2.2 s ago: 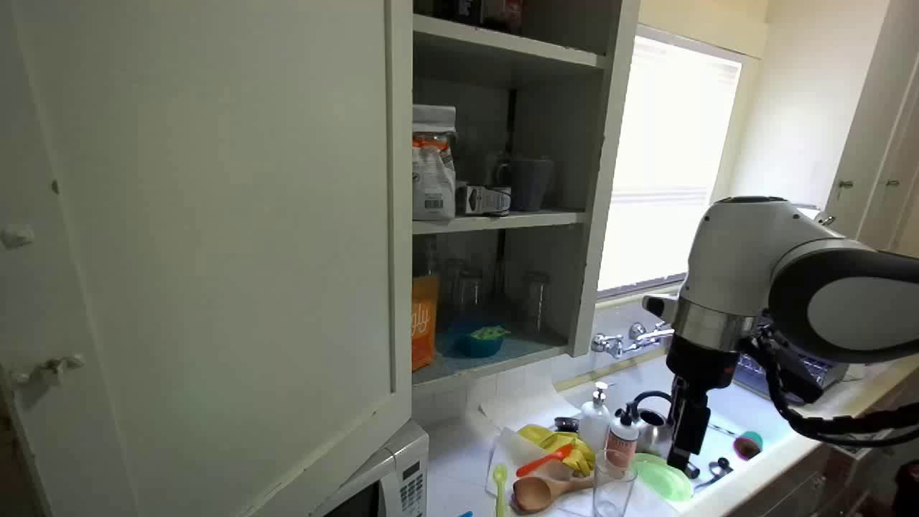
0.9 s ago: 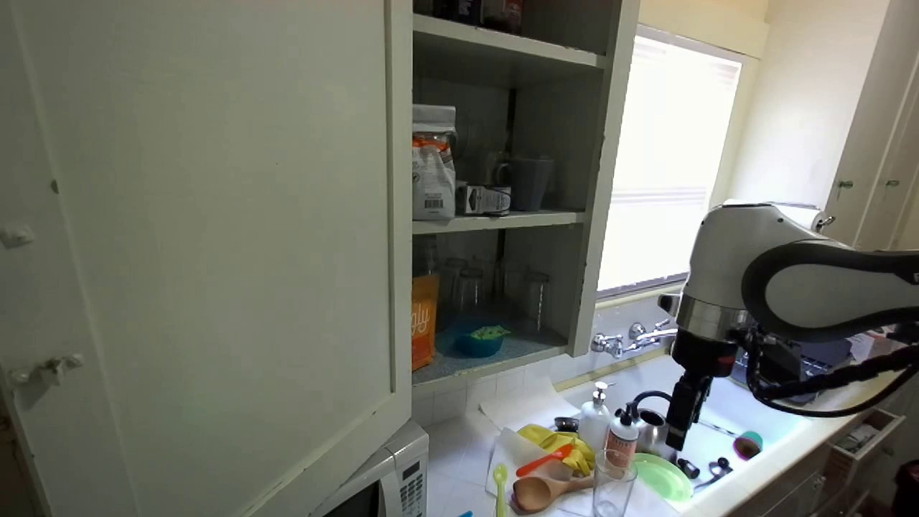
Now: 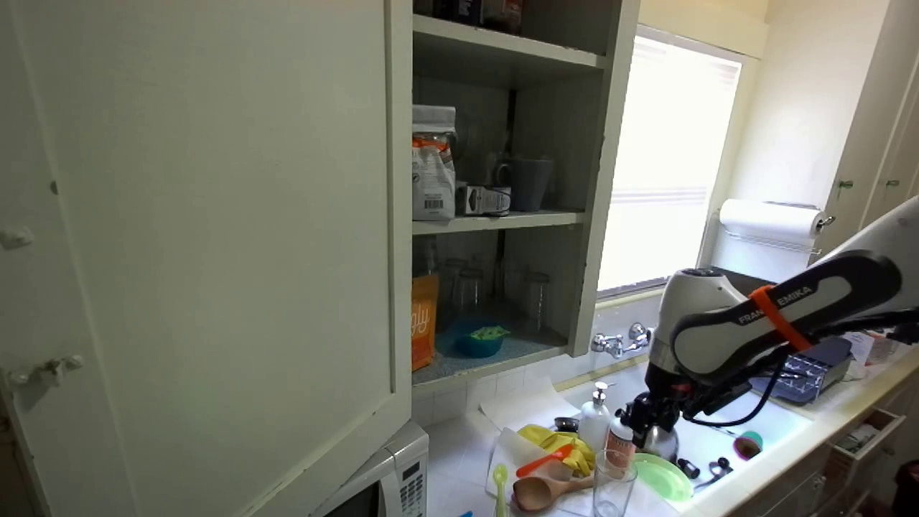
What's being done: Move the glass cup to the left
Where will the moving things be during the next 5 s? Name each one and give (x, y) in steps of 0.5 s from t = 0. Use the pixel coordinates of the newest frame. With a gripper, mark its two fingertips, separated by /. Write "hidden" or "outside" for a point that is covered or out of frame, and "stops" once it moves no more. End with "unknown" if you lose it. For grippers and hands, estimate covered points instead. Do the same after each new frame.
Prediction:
clear glass cup: (613, 487) (613, 487) (613, 487) (613, 487) (613, 487) (613, 487) (613, 487) (612, 486) (608, 485) (594, 485) (563, 480)
gripper: (665, 430)/(640, 445) (663, 449)/(638, 465) (670, 447)/(642, 460) (672, 452)/(640, 458) (660, 458)/(629, 461) (646, 466)/(626, 468) (639, 471)/(627, 473) (630, 471)/(628, 471) (627, 471)/(625, 471) (609, 466)/(607, 467) (581, 460)/(579, 461)

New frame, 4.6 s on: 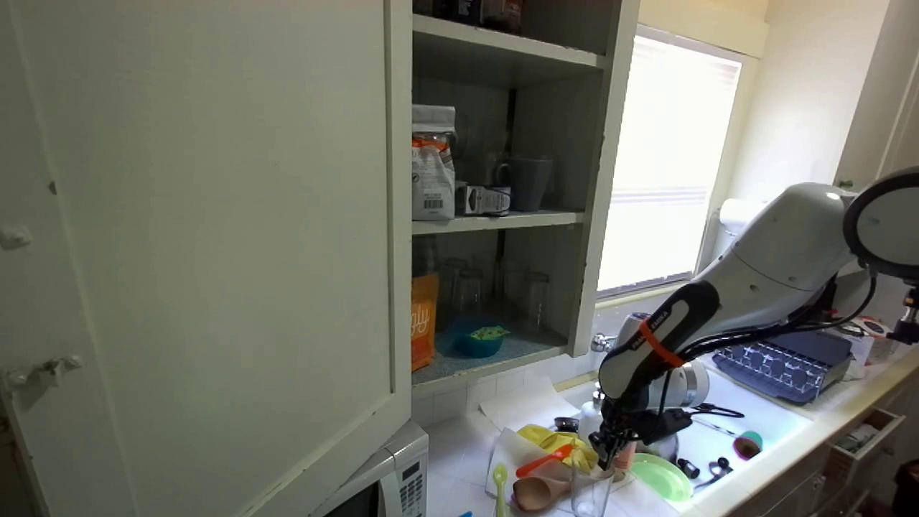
clear glass cup: (590, 485) (556, 479) (545, 479) (536, 481) (526, 483) (515, 491) (504, 504) (495, 513) (490, 513) (478, 513) (478, 514)
gripper: (606, 467)/(604, 468) (574, 458)/(572, 459) (549, 458)/(548, 459) (548, 461)/(547, 462) (549, 462)/(547, 463) (522, 467)/(520, 468) (515, 487)/(513, 489) (515, 493)/(513, 495) (504, 490)/(503, 492) (490, 491)/(489, 493) (491, 493)/(489, 495)

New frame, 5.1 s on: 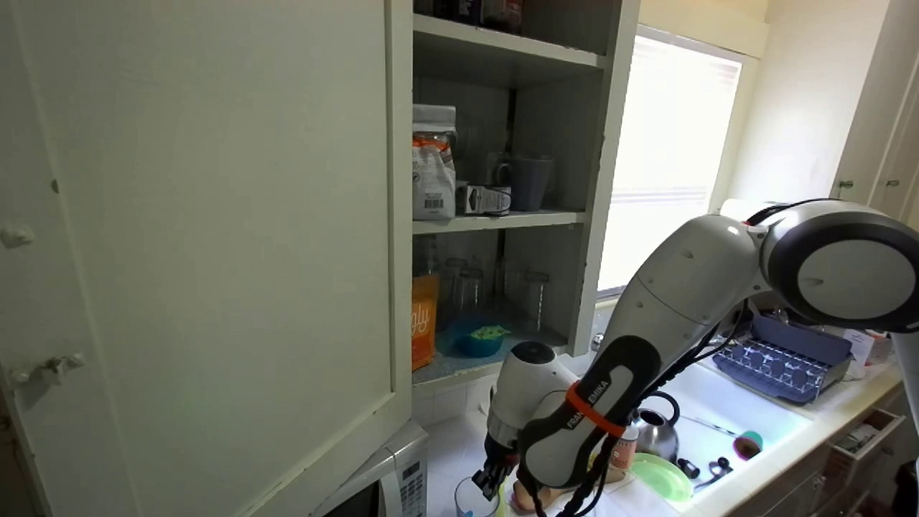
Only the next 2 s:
gripper: (492, 493)/(488, 496) (498, 482)/(478, 499) (496, 457)/(466, 477) (497, 440)/(467, 459) (496, 440)/(466, 461)

